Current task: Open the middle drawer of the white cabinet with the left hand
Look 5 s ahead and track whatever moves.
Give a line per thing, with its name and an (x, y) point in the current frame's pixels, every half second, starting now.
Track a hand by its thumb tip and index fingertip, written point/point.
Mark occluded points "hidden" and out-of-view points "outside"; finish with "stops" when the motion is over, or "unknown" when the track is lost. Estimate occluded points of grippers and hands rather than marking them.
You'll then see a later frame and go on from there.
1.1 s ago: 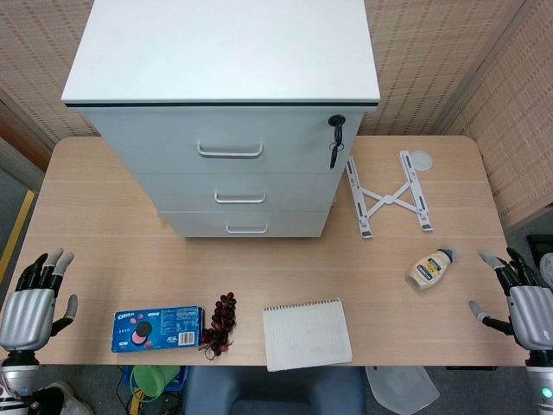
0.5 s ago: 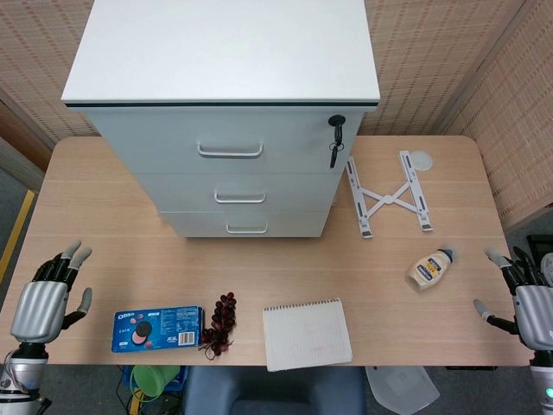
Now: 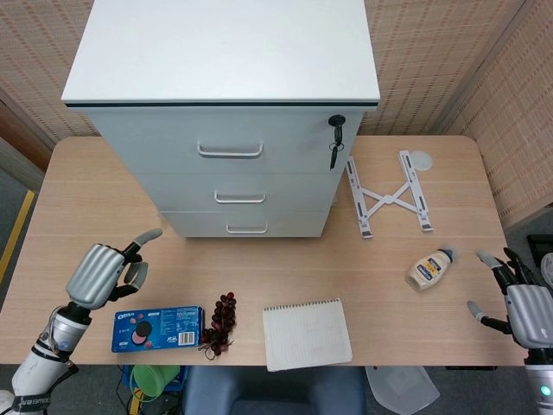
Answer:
white drawer with handle: (238, 192) (238, 192) (238, 192) (238, 192) (238, 195) (237, 200) (237, 206) (237, 211) (236, 214) (236, 217) (235, 221)
left robot hand: (143, 264)/(161, 231) (190, 248)/(213, 214) (207, 234)/(226, 200) (217, 227)/(238, 196) (215, 231)/(236, 201) (211, 239)/(233, 212) (210, 247)/(232, 223) (207, 254)/(228, 233) (203, 261)/(224, 239) (200, 268)/(222, 247) (199, 277)/(220, 256)

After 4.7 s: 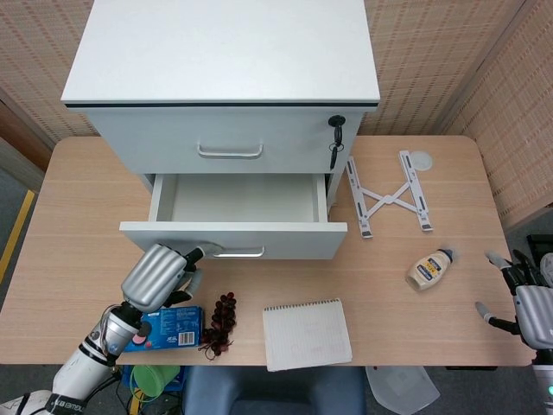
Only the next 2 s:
left robot hand: (200, 271)/(221, 250) (198, 280)/(219, 259) (184, 277)/(200, 267) (163, 276)/(173, 275) (118, 279)/(128, 284)

